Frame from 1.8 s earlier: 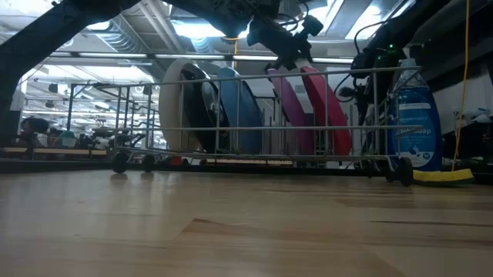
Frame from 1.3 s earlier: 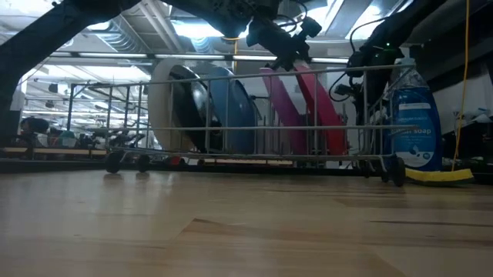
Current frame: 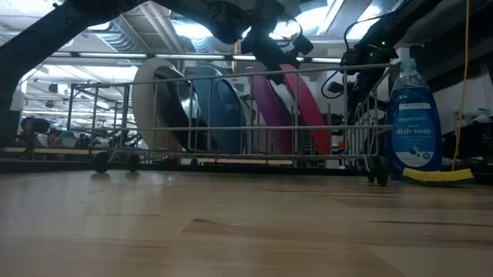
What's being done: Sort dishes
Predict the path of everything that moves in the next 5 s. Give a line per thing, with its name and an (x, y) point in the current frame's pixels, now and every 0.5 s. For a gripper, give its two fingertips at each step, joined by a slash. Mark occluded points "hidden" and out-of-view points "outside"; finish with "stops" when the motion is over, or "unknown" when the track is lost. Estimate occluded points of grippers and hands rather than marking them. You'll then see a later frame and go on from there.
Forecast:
light grey plate: (298, 115) (300, 114) (302, 113) (307, 109) (303, 112) (308, 109) (302, 114) (299, 115) stops
left gripper: (285, 86)/(298, 78) (287, 89)/(302, 82) (290, 92)/(306, 85) (293, 78)/(307, 71) (293, 83)/(307, 76) (291, 76)/(305, 69) (285, 87)/(300, 81) (282, 90)/(298, 84) (281, 89)/(300, 82) (278, 68)/(300, 58) (276, 36)/(296, 23)

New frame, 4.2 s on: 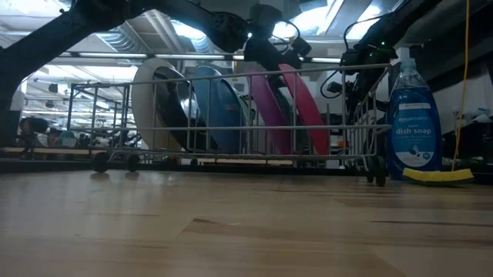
left gripper: (279, 88)/(302, 80) (277, 55)/(298, 44) (276, 29)/(295, 15) outside outside (169, 28)/(172, 17) (170, 44)/(166, 28) (151, 44)/(144, 27) (138, 58)/(130, 40) (137, 63)/(130, 49) (137, 63)/(131, 50)
right gripper: (347, 125)/(354, 126) (347, 125)/(354, 125) (347, 124)/(354, 125) (346, 124)/(355, 124) (344, 121)/(358, 119) (344, 92)/(360, 91) (341, 40)/(349, 49) (333, 11)/(339, 20) (336, 1)/(341, 7) (328, 11)/(333, 28) (340, 45)/(345, 60)

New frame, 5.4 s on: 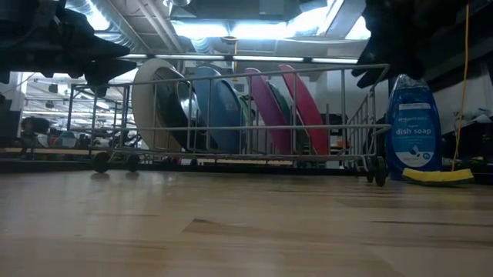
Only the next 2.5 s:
right gripper: (351, 73)/(357, 85) (348, 75)/(352, 86) (384, 55)/(395, 63) (417, 61)/(427, 69) (424, 79)/(433, 85) (424, 84)/(433, 89)

